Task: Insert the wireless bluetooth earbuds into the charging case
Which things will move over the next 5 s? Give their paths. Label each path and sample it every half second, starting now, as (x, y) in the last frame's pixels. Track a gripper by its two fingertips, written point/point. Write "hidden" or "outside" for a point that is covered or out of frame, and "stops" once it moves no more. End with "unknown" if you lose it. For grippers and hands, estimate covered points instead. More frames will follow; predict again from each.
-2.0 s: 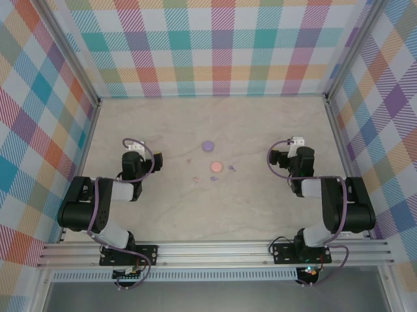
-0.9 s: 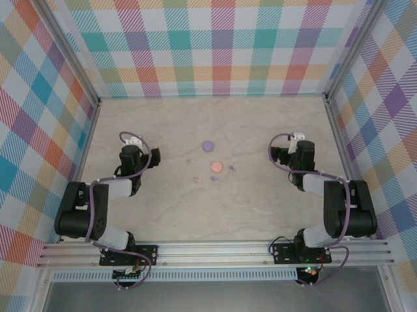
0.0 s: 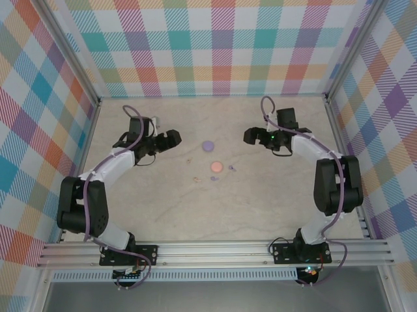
robot's left gripper: (164, 145)/(179, 139) (188, 138)/(196, 134) (201, 139)/(208, 135) (203, 144)/(208, 142) (204, 153)/(209, 150) (203, 150)/(208, 147) (198, 145)/(205, 141) (201, 150)/(207, 146) (203, 151)/(209, 147) stops
robot's right gripper: (245, 139)/(261, 143) (225, 142)/(233, 145) (214, 145)/(218, 147) (212, 147)/(215, 148) (212, 145)/(214, 146) (215, 143)/(219, 145) (215, 147)/(221, 150) (213, 151)/(218, 154) stops

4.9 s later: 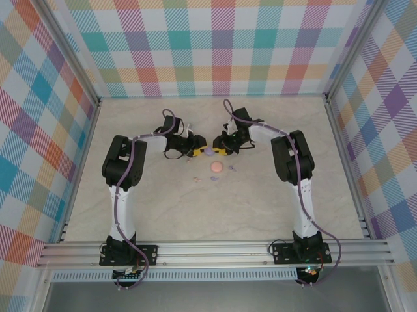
purple round charging case: (209, 151) (209, 151) (208, 149) (207, 150) (207, 153) (206, 153) (206, 153) (207, 147) (210, 137) (214, 126) (215, 126)
robot's left gripper: (204, 151)/(209, 147) (206, 153)/(211, 149) (207, 153)/(210, 151) (207, 150)/(209, 148) (205, 155)/(208, 153) (204, 155)/(208, 153) (203, 155)/(208, 152) (205, 153)/(207, 152) (211, 130)/(213, 130) stops
robot's right gripper: (212, 150)/(215, 152) (212, 150)/(214, 151) (213, 151)/(216, 154) (217, 143)/(221, 145) (216, 149)/(221, 151) (216, 149)/(221, 152) (216, 149)/(221, 152) (217, 148)/(221, 151) (222, 127)/(225, 128) (221, 129)/(222, 129) (218, 130)/(218, 130)

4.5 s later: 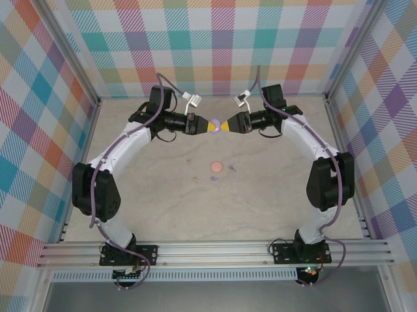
purple round charging case: (214, 126) (215, 126) (216, 126) (216, 126) (215, 128) (212, 132) (211, 135) (212, 136) hidden hidden hidden
robot's left gripper: (213, 129)/(214, 129) (214, 130)/(215, 130) (213, 130)/(216, 130) (207, 126)/(214, 126) (200, 128)/(211, 142) (206, 124)/(214, 145) (207, 126)/(214, 145) (210, 130)/(215, 144) (211, 131)/(216, 142) (209, 133)/(215, 141) (210, 121)/(217, 122)
robot's right gripper: (221, 129)/(222, 129) (218, 130)/(218, 130) (218, 130)/(218, 130) (219, 128)/(221, 128) (220, 128)/(222, 128) (214, 134)/(216, 135) (211, 137)/(213, 138) (211, 138)/(213, 139) (210, 137)/(215, 139) (224, 126)/(231, 129) (235, 135)/(243, 133)

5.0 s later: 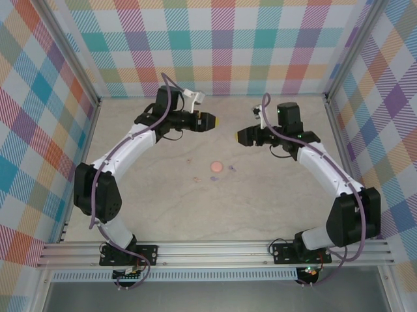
robot's left gripper: (210, 121)/(217, 122) (216, 120)/(221, 119) (215, 126)/(219, 126) (215, 130)/(220, 131) (216, 131)/(221, 132) (216, 131)/(221, 132) (212, 128)/(221, 130) (202, 126)/(210, 132) (206, 135)/(211, 140) (210, 140)/(214, 144) (212, 141)/(214, 142)
robot's right gripper: (235, 136)/(243, 133) (229, 140)/(235, 127) (221, 137)/(223, 120) (217, 139)/(218, 122) (215, 139)/(214, 126) (215, 137)/(214, 131) (215, 139)/(215, 134) (215, 143)/(216, 138) (215, 146)/(216, 142) stops

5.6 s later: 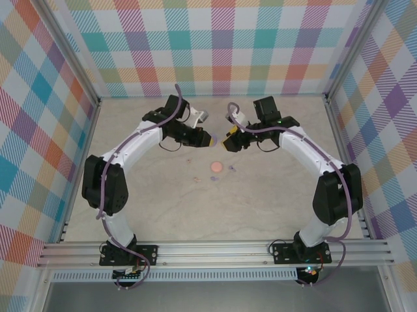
purple round charging case: (212, 141) (207, 151) (209, 150) (209, 150) (209, 150) (209, 151) stops
robot's left gripper: (208, 143)/(211, 144) (205, 155)/(208, 154) (207, 153)/(211, 152) (200, 154)/(211, 152) (202, 140)/(208, 139) (204, 149)/(209, 148) (203, 156)/(208, 154) (201, 153)/(208, 151) stops
robot's right gripper: (222, 144)/(227, 137) (226, 153)/(234, 152) (225, 151)/(233, 150) (221, 151)/(227, 151) (217, 153)/(221, 154) (215, 152)/(217, 153) (214, 151)/(216, 151) (214, 149)/(219, 150) (212, 151)/(218, 153) (210, 151)/(215, 153) (211, 154)/(214, 156)

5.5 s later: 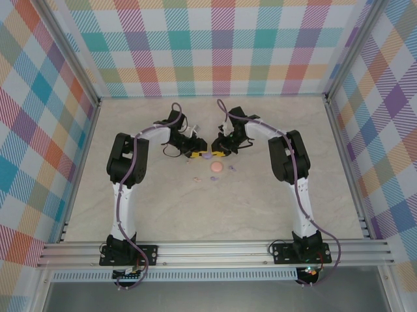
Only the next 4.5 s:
purple round charging case: (207, 154) (207, 150) (209, 134) (212, 125) (213, 128) (213, 126) (211, 123) (212, 121) (211, 124) (212, 125)
robot's left gripper: (202, 155)/(208, 152) (205, 153)/(207, 151) (205, 130)/(207, 130) (208, 125)/(209, 125) (210, 126)/(212, 128) (210, 125)/(213, 128) (210, 124)/(212, 126) (211, 124)/(211, 125) (211, 124)/(212, 126) (211, 127)/(211, 129)
robot's right gripper: (211, 154)/(213, 155) (212, 154)/(216, 156) (227, 125)/(231, 126) (219, 126)/(220, 125) (215, 129)/(215, 128) (214, 128)/(214, 127) (213, 123)/(214, 123) (213, 124)/(214, 122) (214, 126)/(217, 121) (214, 128)/(217, 123)

